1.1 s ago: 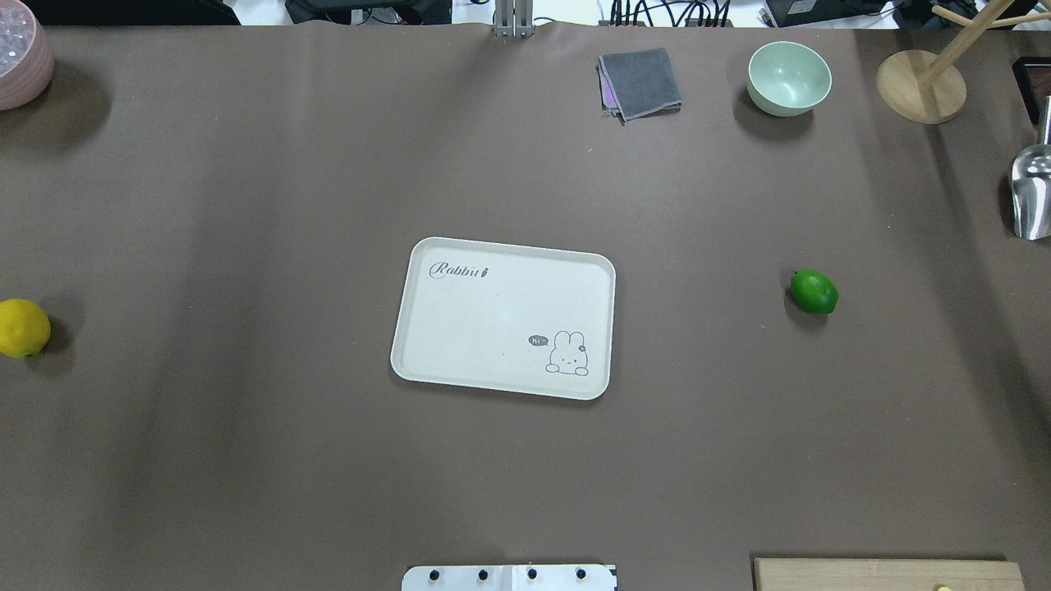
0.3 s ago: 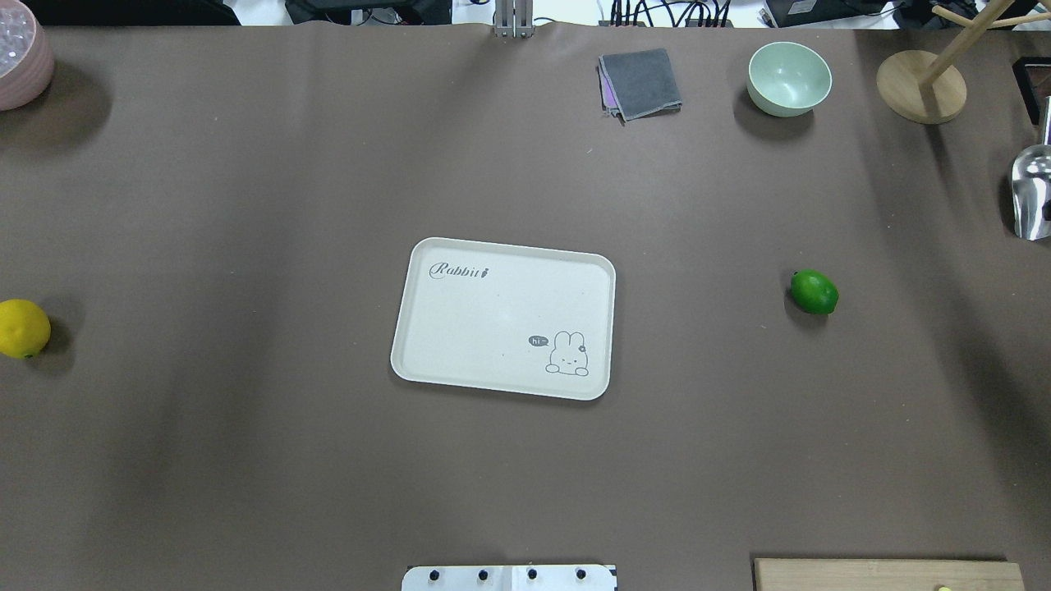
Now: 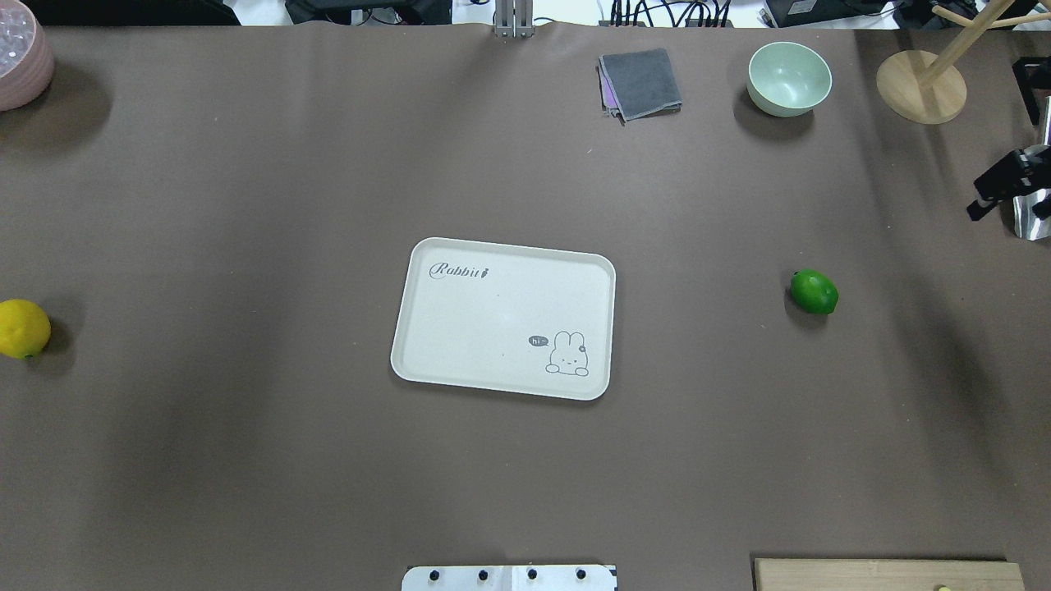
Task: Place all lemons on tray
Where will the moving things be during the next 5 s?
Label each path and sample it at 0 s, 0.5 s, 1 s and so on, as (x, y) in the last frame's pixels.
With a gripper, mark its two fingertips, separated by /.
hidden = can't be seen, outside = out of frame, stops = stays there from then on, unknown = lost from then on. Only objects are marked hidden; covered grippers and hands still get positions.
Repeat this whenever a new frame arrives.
yellow lemon: (20, 328) (20, 328) (20, 328) (20, 328) (20, 328) (20, 328) (20, 329) (24, 330) (40, 320) (97, 268) (167, 229)
green lime: (813, 292) (813, 292) (813, 292) (813, 292) (814, 292) (818, 292) (809, 278) (764, 247) (688, 252) (625, 263) (589, 276)
robot's left gripper: outside outside outside outside outside/(21, 305) outside/(32, 309) outside/(43, 311) outside/(42, 314) (13, 315)/(56, 306) (68, 268)/(114, 258) (140, 197)/(188, 186)
robot's right gripper: (977, 216)/(1038, 215) (846, 238)/(903, 232) (794, 269)/(849, 260) (785, 282)/(839, 272) (789, 289)/(839, 279) (796, 290)/(828, 283) (793, 273)/(825, 268) (741, 243)/(774, 241) (666, 244)/(702, 247) (602, 258)/(638, 260) (556, 272)/(591, 272)

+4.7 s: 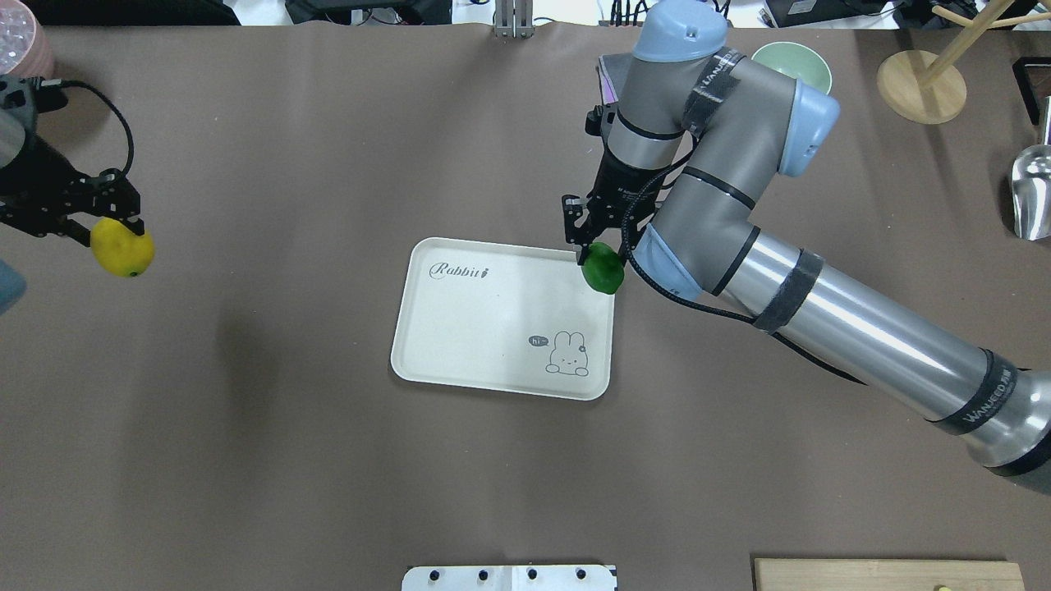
yellow lemon: (121, 245) (192, 221) (262, 197) (340, 222) (394, 252) (412, 267) (424, 278) (433, 287) stops
green lime: (603, 268) (582, 281) (561, 294) stops
robot's left gripper: (97, 241)/(142, 231) (159, 179)/(208, 169) (224, 175)/(273, 163) (314, 216)/(362, 208) (371, 243)/(419, 234) (403, 276)/(447, 269) (409, 277)/(451, 271) (409, 279)/(455, 272) (388, 263)/(450, 253) (266, 220)/(330, 214) (105, 211)/(173, 210)
robot's right gripper: (583, 262)/(618, 264) (549, 277)/(583, 277) (546, 268)/(602, 268) (611, 208)/(669, 214) (696, 177)/(751, 180) (774, 198)/(826, 194) (856, 223)/(908, 217) (959, 221)/(1016, 224) (1041, 228)/outside outside outside

